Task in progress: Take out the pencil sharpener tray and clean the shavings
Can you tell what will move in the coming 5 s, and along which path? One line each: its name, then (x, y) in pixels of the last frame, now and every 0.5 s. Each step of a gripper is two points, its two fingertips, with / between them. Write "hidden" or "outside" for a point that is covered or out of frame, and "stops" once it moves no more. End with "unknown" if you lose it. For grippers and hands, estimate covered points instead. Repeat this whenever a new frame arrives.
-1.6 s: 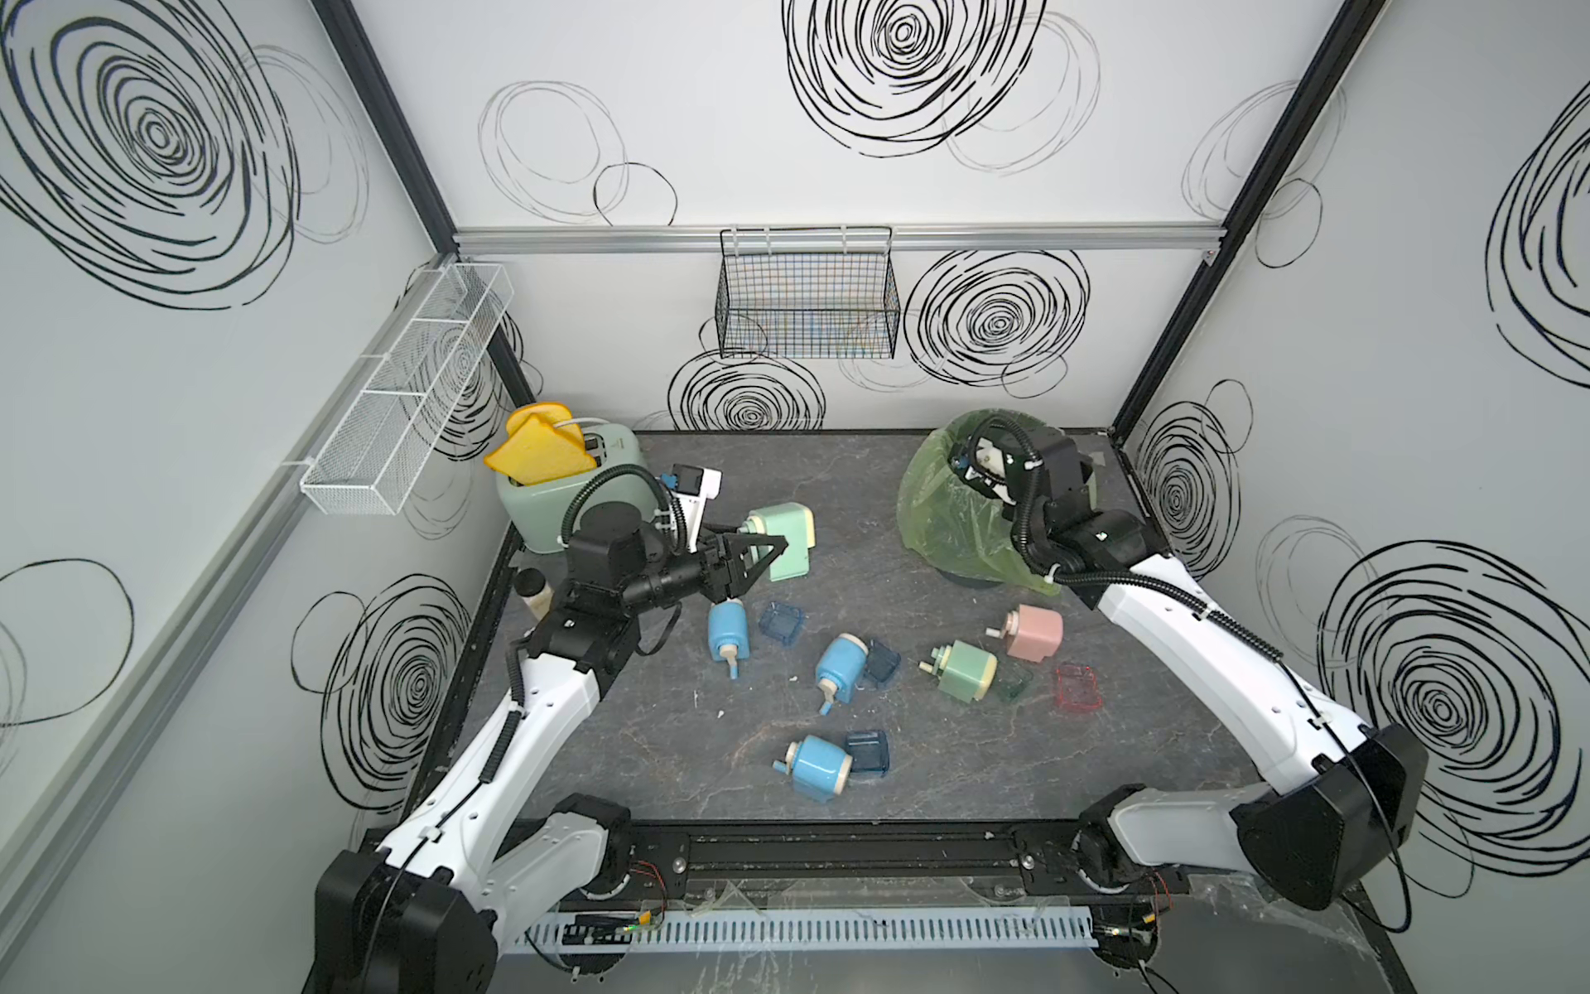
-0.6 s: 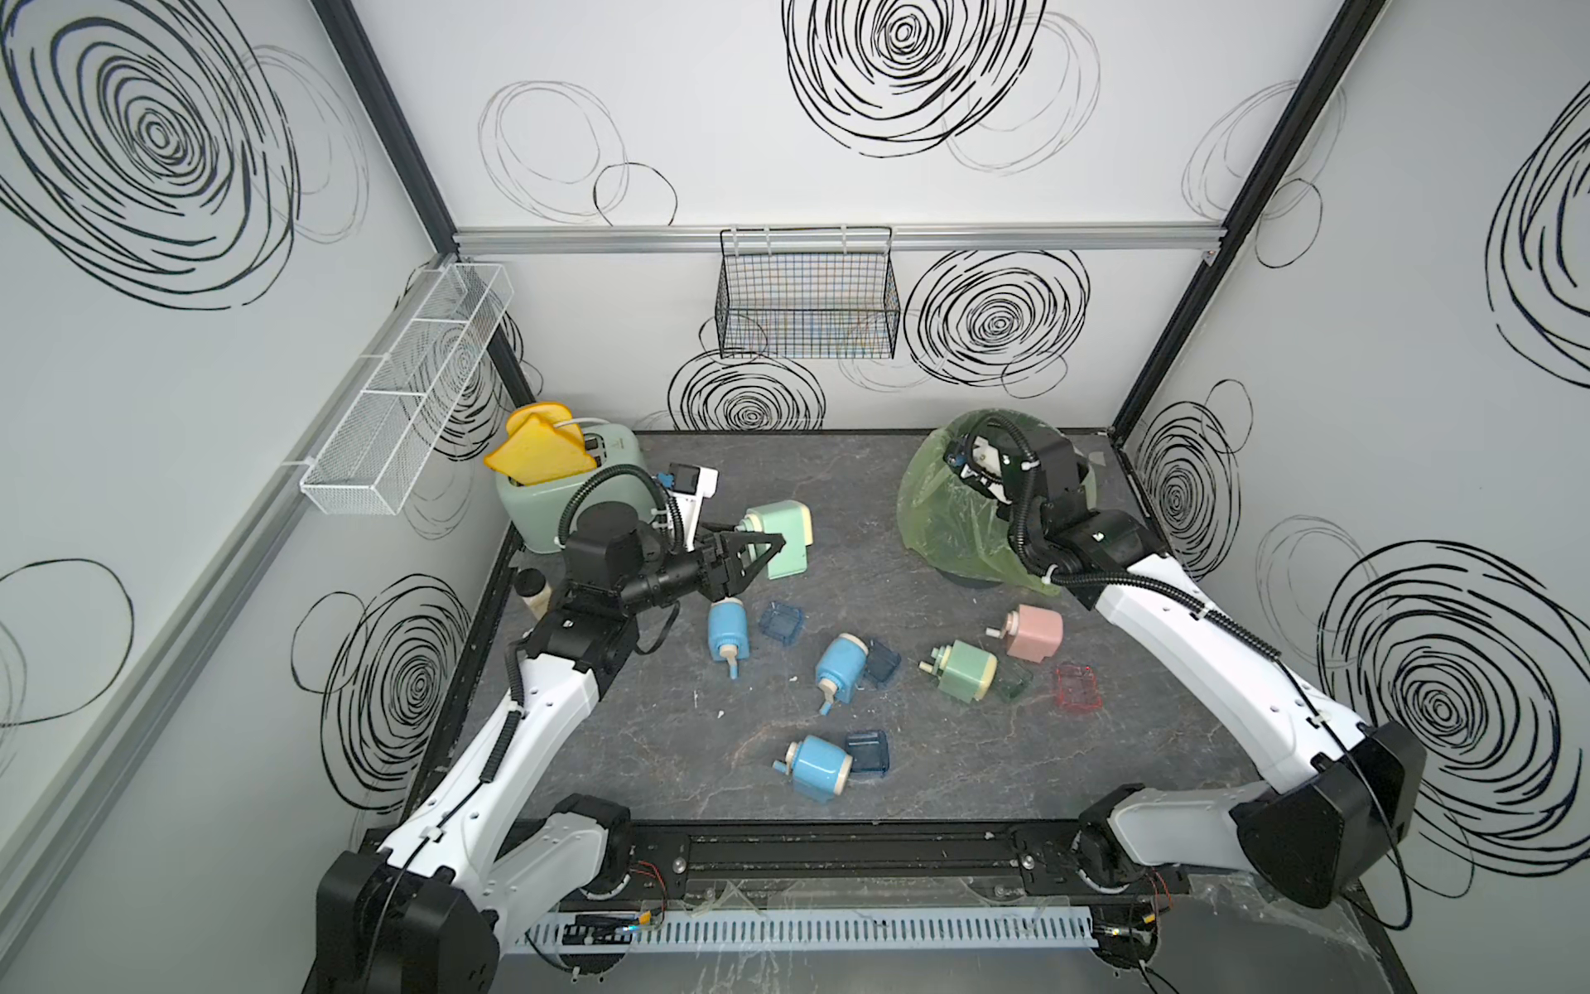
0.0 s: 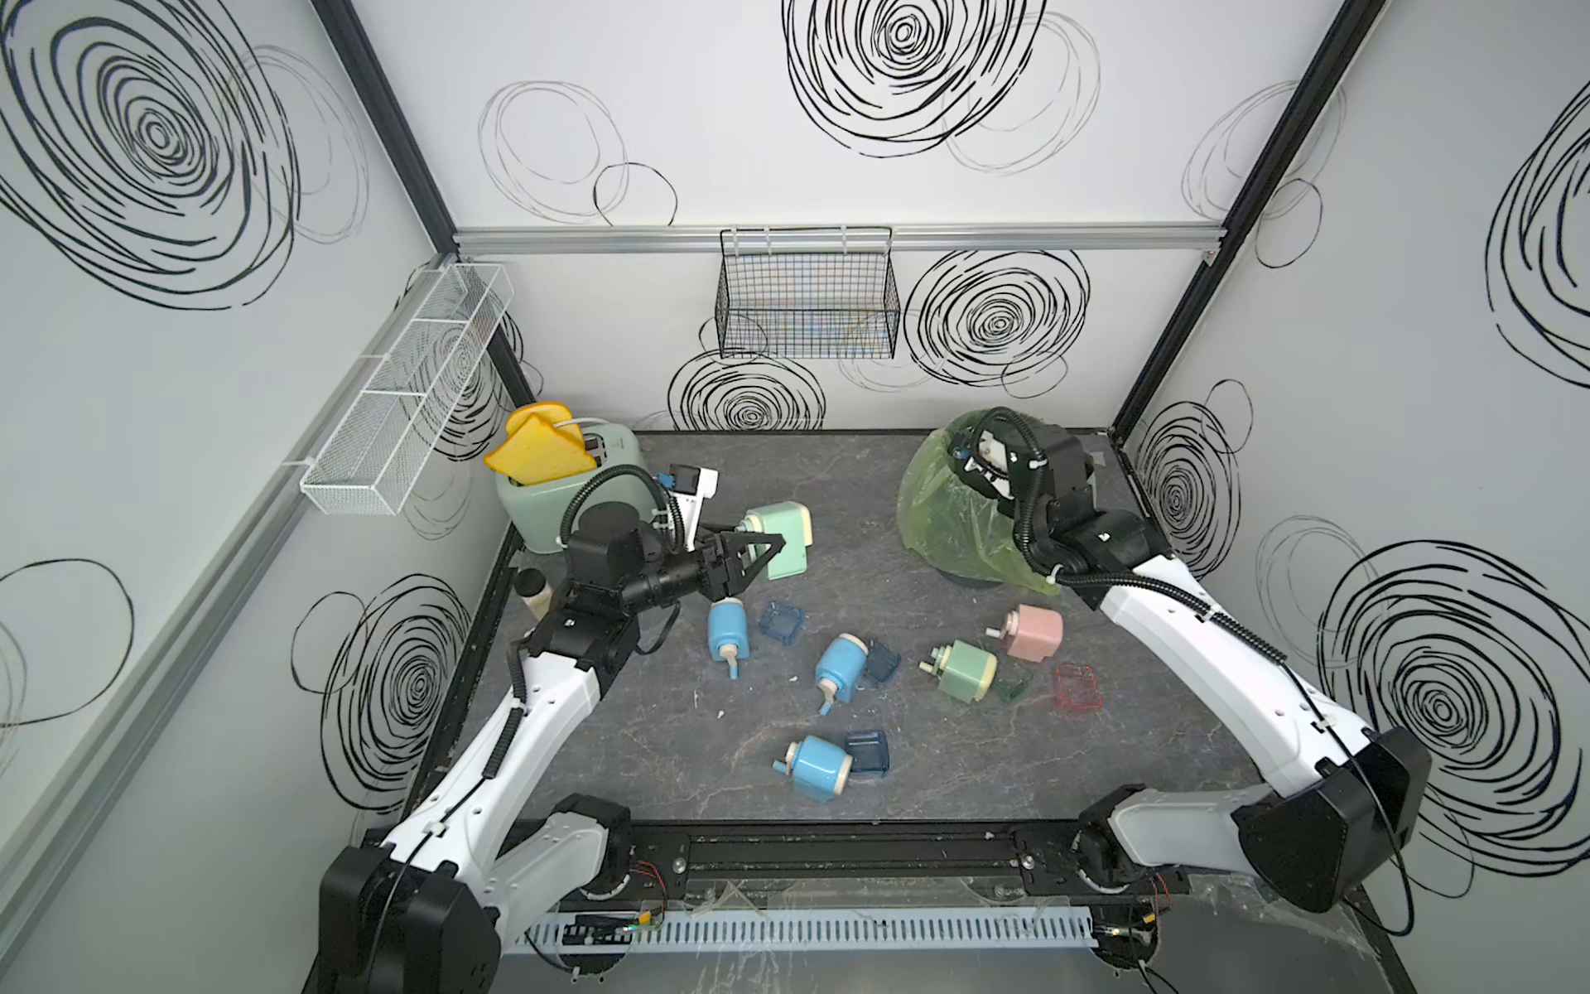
mint green pencil sharpener: (778, 539) (794, 538) (811, 536) (827, 534) (819, 516) (778, 475) (755, 482) (747, 499) (738, 517) (744, 527) (754, 538)
transparent green shavings tray: hidden hidden hidden (961, 519) (919, 572) (840, 579) (805, 564) (796, 558) stops
robot's left gripper: (760, 534)/(779, 542) (761, 533)/(781, 541) (788, 528)/(799, 541) (820, 519)/(820, 548) (826, 526)/(828, 564) (760, 472)/(784, 479) (738, 482)/(766, 484) (724, 507)/(752, 508) (723, 519)/(750, 519) (740, 529)/(767, 532) (750, 527)/(778, 534)
robot's right gripper: (1035, 472)/(1057, 439) (1035, 469)/(1060, 436) (1046, 468)/(1087, 442) (972, 546)/(992, 514) (950, 610)/(947, 573) (847, 597)/(860, 576) (797, 562)/(818, 548) (775, 550)/(808, 533) (773, 545)/(813, 527) (755, 477)/(783, 468) (753, 511)/(787, 498)

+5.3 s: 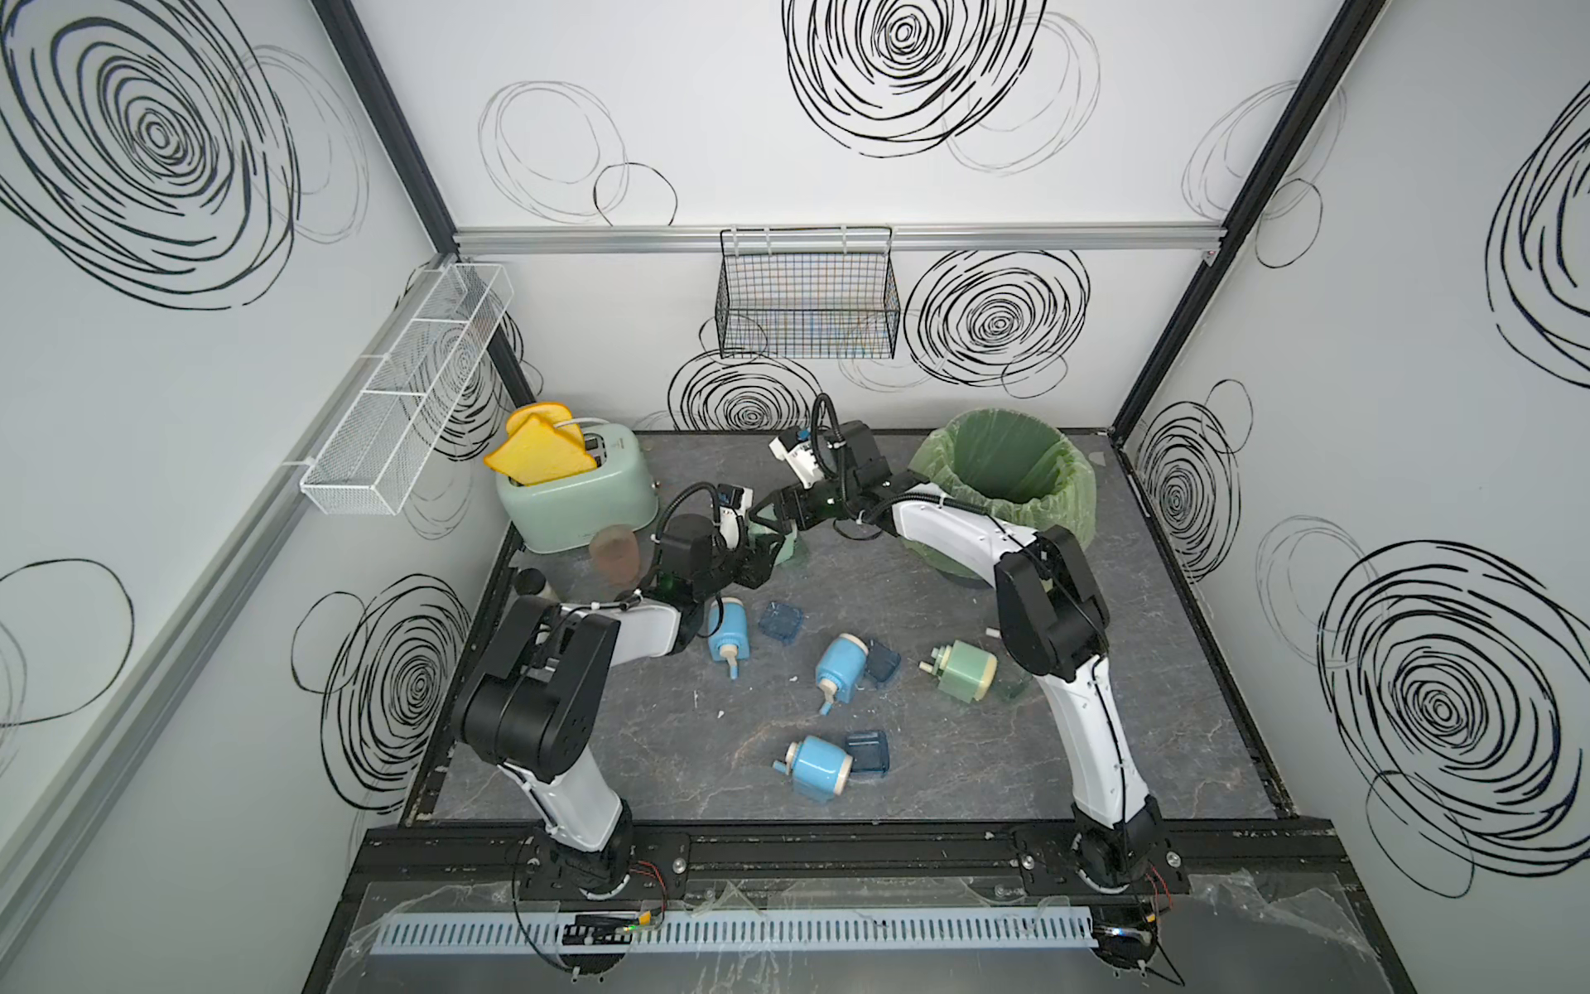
transparent green shavings tray: (788, 552) (788, 552) (790, 546) (790, 544) hidden (852, 430) stops
robot's left gripper: (757, 530)/(784, 539) (760, 539)/(789, 549) (765, 539)/(794, 551) (767, 539)/(797, 552) (752, 514)/(779, 522) (717, 482)/(772, 490) (672, 485)/(726, 476) (657, 532)/(717, 529) (628, 565)/(689, 562) (623, 562)/(684, 558) (618, 576)/(679, 574)
robot's right gripper: (752, 515)/(777, 504) (761, 525)/(791, 512) (767, 529)/(789, 517) (773, 525)/(793, 514) (775, 509)/(790, 501) (793, 511)/(827, 503) (763, 482)/(797, 471) (783, 607)/(820, 562) (1025, 572)/(1095, 581) (1071, 591)/(1136, 616) (1058, 572)/(1124, 587)

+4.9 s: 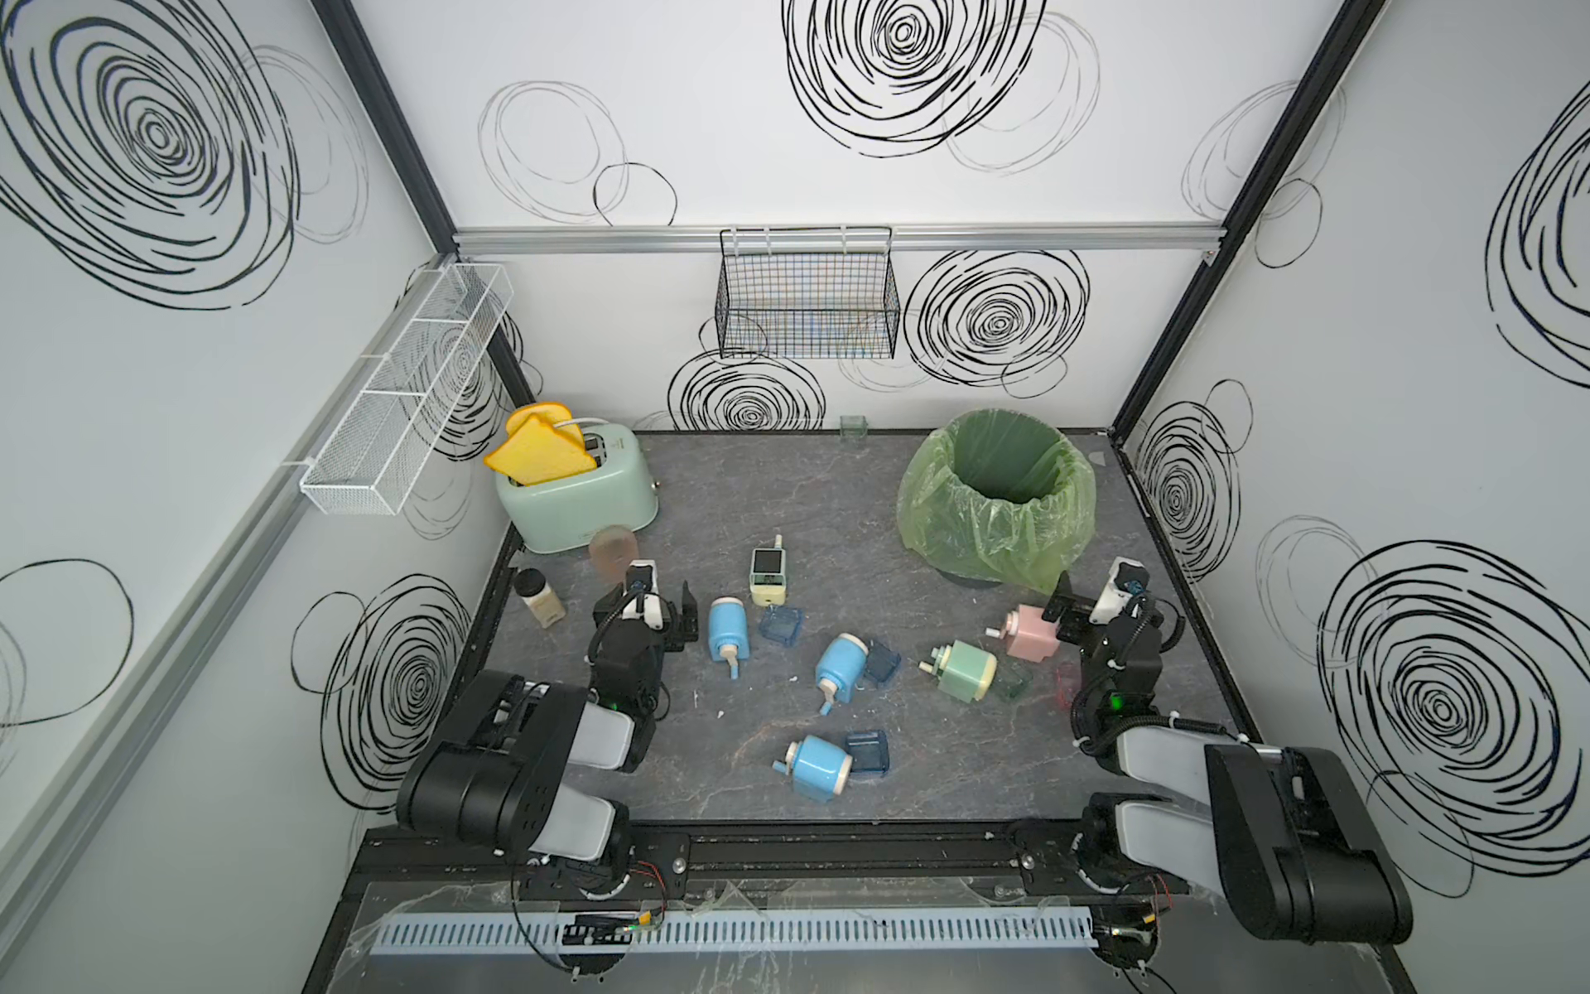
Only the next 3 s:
robot's right gripper: (1063, 574)/(1130, 592) (1042, 571)/(1107, 579) (1028, 572)/(1094, 574) (1006, 578)/(1071, 571) (1024, 578)/(1090, 575) (1015, 575)/(1079, 570) (1020, 563)/(1082, 561)

